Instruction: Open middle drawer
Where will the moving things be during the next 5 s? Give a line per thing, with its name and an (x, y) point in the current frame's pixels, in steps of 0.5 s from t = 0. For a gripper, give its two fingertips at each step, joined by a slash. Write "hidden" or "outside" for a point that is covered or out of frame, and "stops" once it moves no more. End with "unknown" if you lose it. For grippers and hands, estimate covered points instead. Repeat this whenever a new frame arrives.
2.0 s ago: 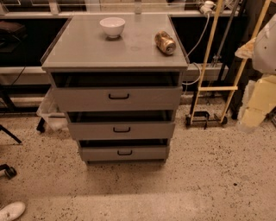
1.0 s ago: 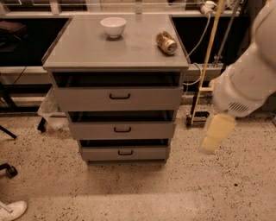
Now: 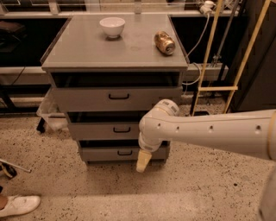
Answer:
robot gripper: (139, 171)/(151, 132) (138, 167)/(152, 129) (142, 157)/(160, 120) (138, 153)/(156, 118) (135, 148)/(152, 116) (129, 145)/(146, 115) (130, 137)/(146, 112) (131, 133)/(143, 114) (132, 129)/(140, 117) (132, 129)/(138, 118) (132, 129)/(138, 120)

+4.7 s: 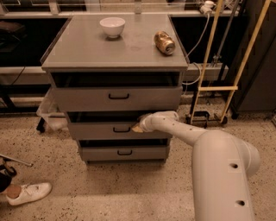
gray drawer with black handle: (122, 121) (121, 122) (121, 123) (121, 125) (121, 125) (121, 126) (121, 126) (121, 127) stops
robot gripper: (132, 129)/(138, 118) (132, 130)/(137, 120) (133, 132)/(138, 123) (134, 134)/(139, 125) (134, 135)/(139, 126) (134, 137)/(138, 127) (134, 137)/(139, 128) (134, 139)/(139, 129) (135, 141)/(139, 132) stops

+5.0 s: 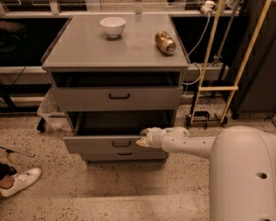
gray drawer with black handle: (122, 129) (121, 130) (121, 130) (121, 131) (121, 131) (121, 132) (121, 133) (121, 134) stops
robot gripper: (136, 142)/(140, 133) (136, 143)/(140, 134) (136, 144)/(140, 135) (136, 145)/(140, 136) (136, 146)/(140, 137) (137, 148)/(141, 138) (137, 149)/(141, 140) (138, 151)/(142, 141) (138, 152)/(142, 142) (138, 152)/(142, 143) (138, 154)/(142, 145)

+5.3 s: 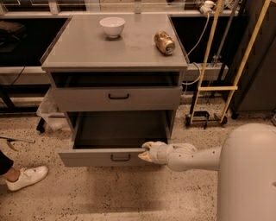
gray drawer with black handle: (121, 137) (121, 137) (121, 138) (121, 139) (121, 139) (121, 140) (121, 141) (121, 142) stops
robot gripper: (138, 156)/(142, 146) (138, 157)/(142, 147) (139, 158)/(142, 148) (139, 159)/(142, 149) (139, 161)/(142, 151) (139, 162)/(143, 152) (139, 162)/(143, 152) (140, 165)/(144, 155) (139, 166)/(144, 155) (140, 168)/(144, 158) (140, 168)/(144, 158)

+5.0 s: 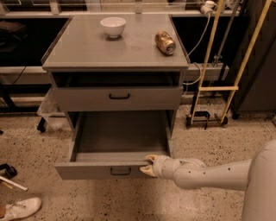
gray drawer with black handle: (121, 144) (121, 145) (121, 145) (122, 146) (121, 147) (121, 148) (121, 148) (121, 149) (121, 150) stops
robot gripper: (140, 168)/(144, 158) (141, 170)/(145, 159) (141, 171)/(145, 160) (141, 172)/(145, 161) (141, 173)/(145, 162) (140, 174)/(145, 164) (141, 176)/(146, 165) (141, 177)/(145, 167) (141, 179)/(145, 168) (141, 181)/(146, 170) (141, 183)/(146, 172)

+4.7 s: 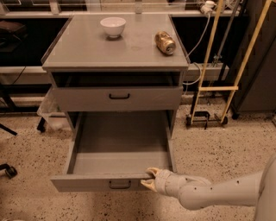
gray drawer with black handle: (121, 151) (120, 153) (120, 154) (120, 155) stops
robot gripper: (141, 181)/(146, 171) (141, 184)/(145, 173) (141, 185)/(146, 174) (141, 188)/(146, 177) (140, 190)/(146, 178) (140, 191)/(146, 180) (140, 193)/(146, 182) (140, 197)/(152, 177) (137, 211)/(163, 170) (139, 206)/(166, 166) (146, 194)/(175, 153)

